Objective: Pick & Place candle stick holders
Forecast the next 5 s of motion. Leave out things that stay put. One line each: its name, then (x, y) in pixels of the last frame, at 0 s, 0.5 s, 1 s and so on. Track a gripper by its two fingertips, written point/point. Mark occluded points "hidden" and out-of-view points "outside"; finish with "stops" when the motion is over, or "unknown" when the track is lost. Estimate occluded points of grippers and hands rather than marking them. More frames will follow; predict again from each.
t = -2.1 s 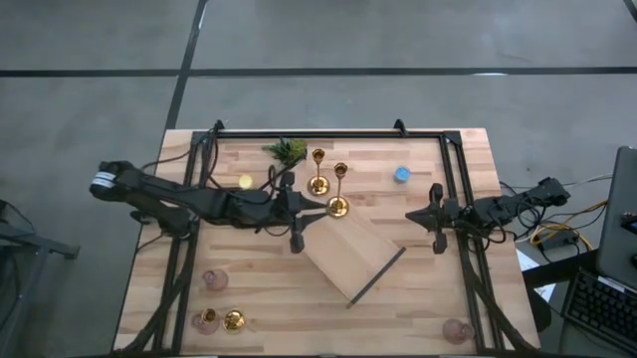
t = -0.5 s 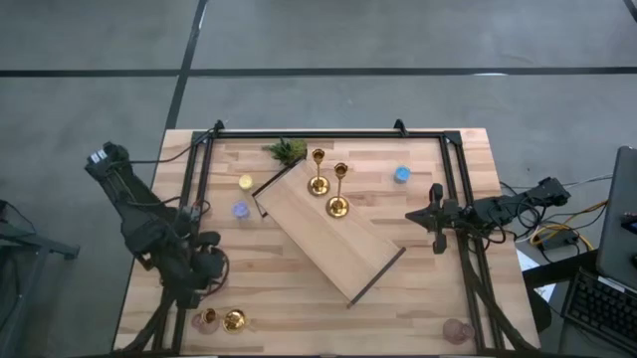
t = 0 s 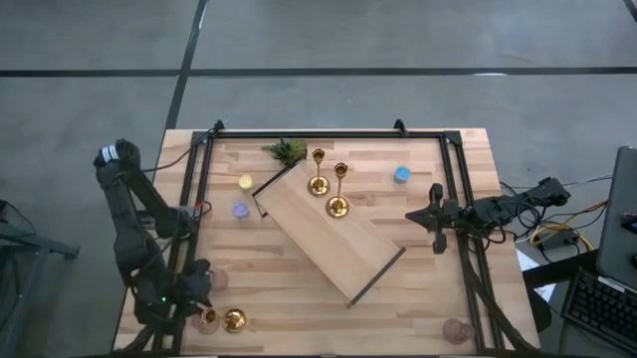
gold candlestick holder: (225, 319) (226, 319) (226, 317) (229, 316) (243, 291) (269, 265) (308, 243) (334, 237) (348, 234) (352, 224) (357, 220)
robot's left gripper: (210, 309)/(208, 316) (219, 320)/(215, 327) (224, 316)/(221, 323) (229, 312)/(228, 313) (239, 290)/(238, 292) (265, 257)/(265, 259) (311, 226)/(311, 228) (332, 226)/(333, 228) (352, 223)/(353, 225) stops

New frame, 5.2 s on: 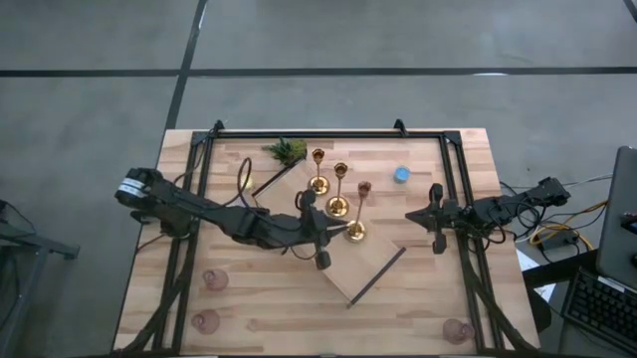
pink glass candle holder: (215, 279) (215, 279) (215, 279) (215, 279) (215, 279) (215, 279) (216, 279) (220, 279) (230, 277) (238, 274) (243, 272)
robot's left gripper: (347, 222)/(348, 225) (341, 232)/(341, 233) (334, 254)/(334, 255) (286, 279)/(286, 279) (246, 276)/(246, 276) (206, 285)/(206, 285) (197, 288)/(197, 288) (205, 280)/(208, 287) (225, 273)/(228, 284) (235, 268)/(238, 279) (243, 266)/(246, 276)

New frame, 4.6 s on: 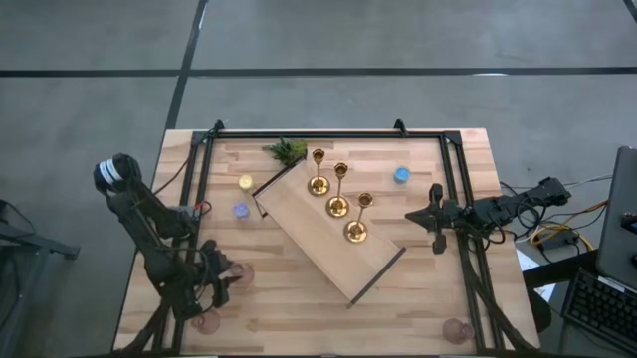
pink glass candle holder: (240, 273) (244, 272) (249, 271) (254, 269) (260, 268) (278, 260) (308, 251) (334, 248) (340, 246) stops
robot's left gripper: (238, 268)/(241, 279) (244, 266)/(247, 276) (248, 265)/(250, 273) (252, 267)/(254, 276) (262, 260)/(265, 269) (279, 247)/(283, 257) (311, 240)/(313, 250) (340, 240)/(342, 251) (345, 234)/(347, 243) stops

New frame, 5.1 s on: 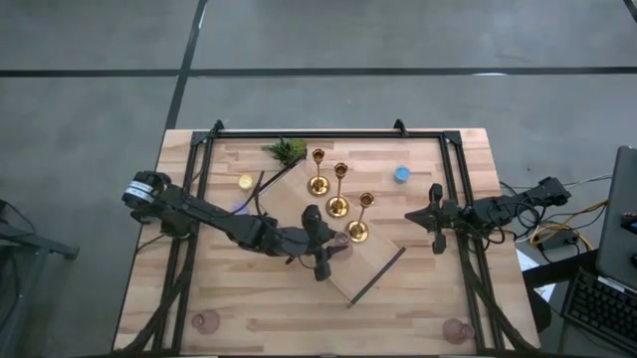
robot's left gripper: (344, 234)/(347, 244) (345, 231)/(347, 240) (349, 233)/(352, 243) (350, 237)/(353, 248) (349, 237)/(352, 249) (343, 231)/(346, 250) (329, 231)/(333, 250) (318, 265)/(319, 285) (313, 275)/(310, 295) stops
robot's right gripper: (405, 216)/(405, 216) (405, 216)/(405, 216) (405, 216)/(405, 216) (405, 216)/(405, 216) (405, 216)/(405, 216) (405, 216)/(405, 216) (405, 216)/(405, 216) (405, 216)/(405, 216) (408, 209)/(408, 209) (417, 226)/(417, 226) (402, 275)/(402, 275)

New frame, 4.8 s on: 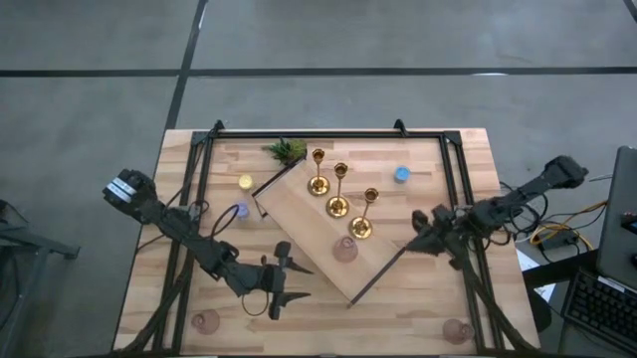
pink glass candle holder: (457, 331) (457, 331) hidden hidden hidden hidden hidden hidden hidden hidden (366, 338)
robot's left gripper: (313, 274)/(311, 294) (312, 274)/(309, 293) (312, 273)/(310, 293) (312, 273)/(310, 293) (312, 273)/(310, 293) (312, 273)/(310, 293) (312, 273)/(310, 293) (312, 273)/(310, 293) (311, 275)/(309, 295) (313, 281)/(310, 300) (316, 287)/(312, 307)
robot's right gripper: (405, 250)/(405, 250) (419, 291)/(419, 290) (444, 318)/(445, 317) (460, 340)/(467, 332) (459, 345)/(465, 337) (459, 341)/(464, 334) (461, 337)/(462, 335) (449, 327)/(449, 326) (424, 322)/(424, 320) (402, 321)/(402, 320) (379, 334)/(379, 332)

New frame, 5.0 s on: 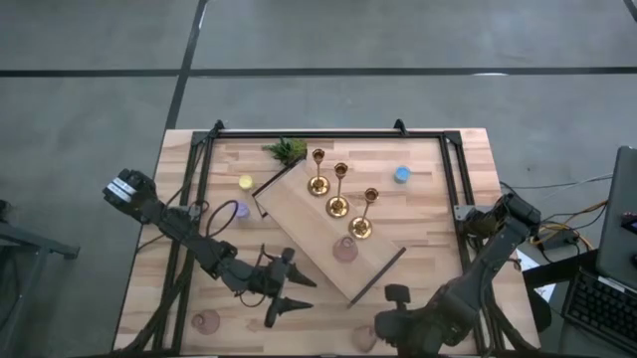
pink glass candle holder: (366, 338) (353, 327) (339, 317) (325, 306) (321, 301) (313, 298) (311, 300) (311, 301) (312, 297) (316, 263) (317, 238)
robot's left gripper: (316, 287)/(312, 307) (316, 293)/(311, 312) (316, 294)/(311, 312) (320, 291)/(316, 309) (324, 290)/(321, 305) (323, 290)/(320, 305) (322, 293)/(321, 302) (321, 294)/(319, 303) (323, 290)/(320, 300) (325, 252)/(326, 263) (322, 219)/(326, 228)
robot's right gripper: (379, 334)/(379, 332) (358, 326)/(358, 325) (343, 312)/(343, 311) (333, 304)/(332, 302) (329, 299)/(328, 298) (321, 291)/(320, 289) (320, 294)/(320, 293) (320, 295)/(319, 288) (331, 308)/(327, 291) (343, 327)/(339, 314) (351, 332)/(350, 331)

